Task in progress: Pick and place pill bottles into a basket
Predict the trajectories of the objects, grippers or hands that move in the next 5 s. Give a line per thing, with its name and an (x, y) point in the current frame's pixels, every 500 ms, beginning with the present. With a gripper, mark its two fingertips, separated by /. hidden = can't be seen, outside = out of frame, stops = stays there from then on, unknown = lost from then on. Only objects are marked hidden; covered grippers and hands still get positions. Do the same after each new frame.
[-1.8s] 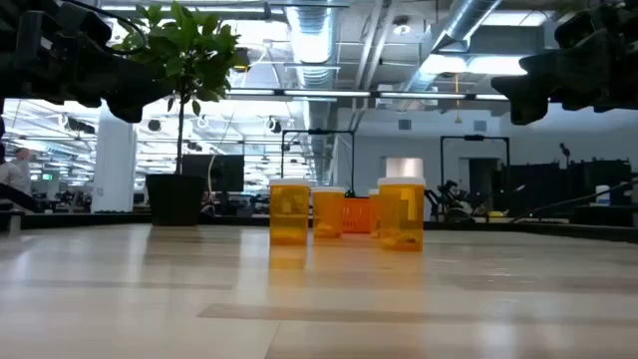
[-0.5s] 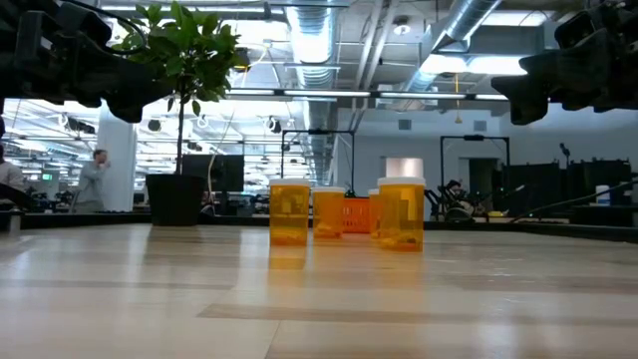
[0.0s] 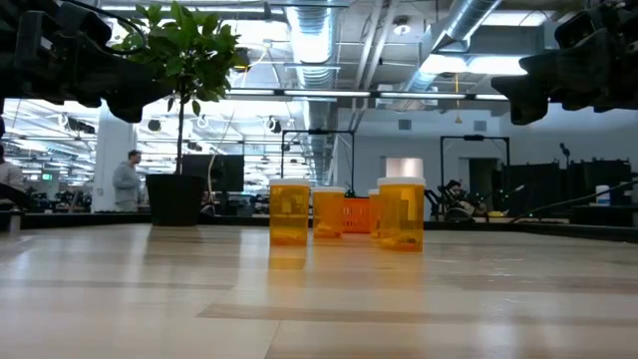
robot's right gripper: (519, 67)/(492, 85) (519, 67)/(492, 85) (519, 67)/(492, 85) (515, 74)/(490, 80) outside outside (393, 97)/(392, 101) (399, 144)/(391, 147) (402, 152)/(390, 153) (394, 180)/(383, 179) (390, 183)/(378, 183)

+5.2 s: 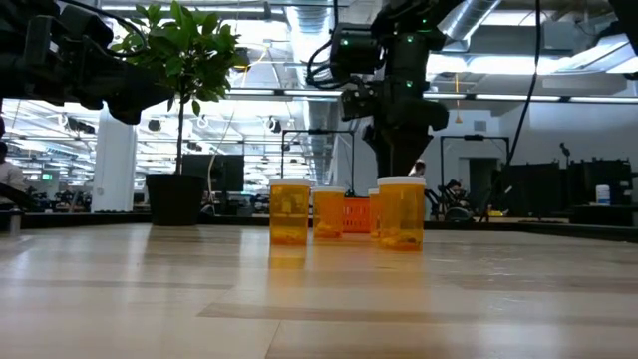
amber pill bottle with white cap: (385, 213) (387, 214) (388, 214) (389, 214) (390, 214) (387, 204) (377, 181) (368, 161) (367, 157) (361, 156) (357, 155)
robot's right gripper: (393, 188)/(382, 188) (390, 188)/(380, 188) (392, 206)/(381, 205) (395, 206)/(384, 205) (395, 206)/(386, 205) (399, 199)/(390, 200) (381, 171)/(374, 172) (369, 152)/(365, 152) (370, 153)/(366, 153) (364, 151)/(360, 152) (362, 152)/(359, 152)

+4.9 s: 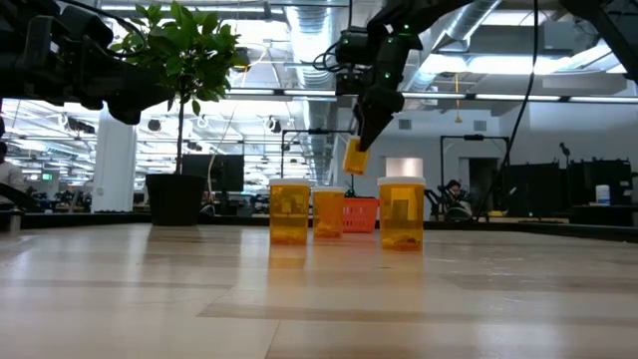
amber pill bottle with white cap: (357, 156) (357, 155) (359, 159) (362, 169) (361, 177) (361, 202) (362, 211) stops
robot's right gripper: (361, 151)/(358, 151) (361, 152)/(359, 152) (361, 151)/(359, 152) (363, 166)/(359, 167) (364, 170)/(361, 170) (366, 205)/(363, 205) (368, 213)/(362, 212) (368, 213)/(361, 212) (360, 188)/(353, 188) (368, 172)/(359, 176) (397, 127)/(382, 141)

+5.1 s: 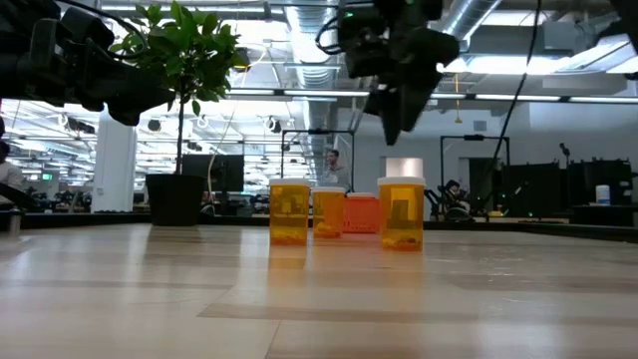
amber pill bottle with white cap: (402, 213) (402, 213) (402, 213) (402, 213) (402, 213) (396, 216) (372, 224) (375, 224) (375, 225) (378, 225) (383, 223)
robot's right gripper: (407, 132)/(392, 145) (427, 153)/(410, 160) (422, 145)/(401, 151) (420, 145)/(401, 150) (421, 147)/(402, 152) (421, 171)/(400, 172) (411, 184)/(390, 183) (398, 183)/(385, 183) (382, 200)/(373, 200) (395, 251)/(384, 244) (397, 226)/(389, 223)

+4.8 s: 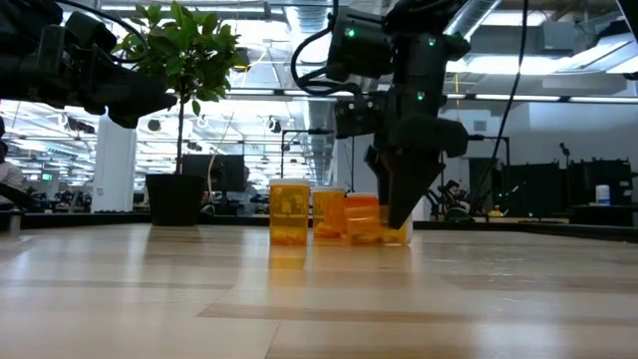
amber pill bottle with white cap: (379, 224) (390, 221) (384, 174) (376, 154) (369, 137) (362, 148) (364, 159) (367, 171) (368, 178) (369, 181) (369, 184)
robot's right gripper: (394, 227)/(385, 224) (404, 221)/(396, 219) (396, 173)/(389, 170) (380, 139)/(375, 134) (377, 140)/(371, 132) (372, 151)/(364, 142) (373, 172)/(362, 164) (375, 177)/(362, 170) (383, 182)/(368, 176) (381, 186)/(366, 180) (380, 186)/(363, 179)

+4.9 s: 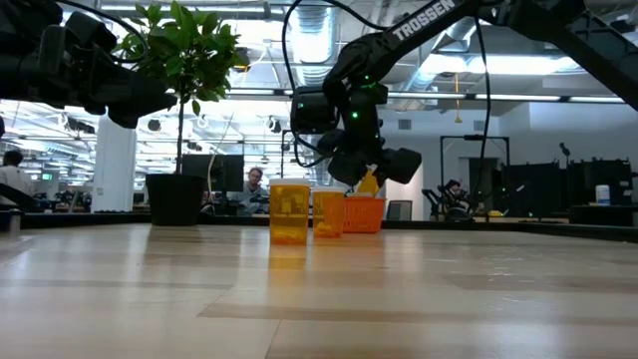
amber pill bottle with white cap: (369, 184) (369, 184) (369, 185) (370, 189) (368, 209) stops
robot's right gripper: (379, 186)/(363, 180) (380, 188)/(362, 181) (380, 188)/(362, 181) (381, 189)/(363, 182) (381, 190)/(362, 183) (382, 185)/(364, 178) (364, 159)/(360, 149) (355, 107)/(356, 116) (357, 87)/(356, 94) (352, 138)/(354, 145) (363, 149)/(364, 155)

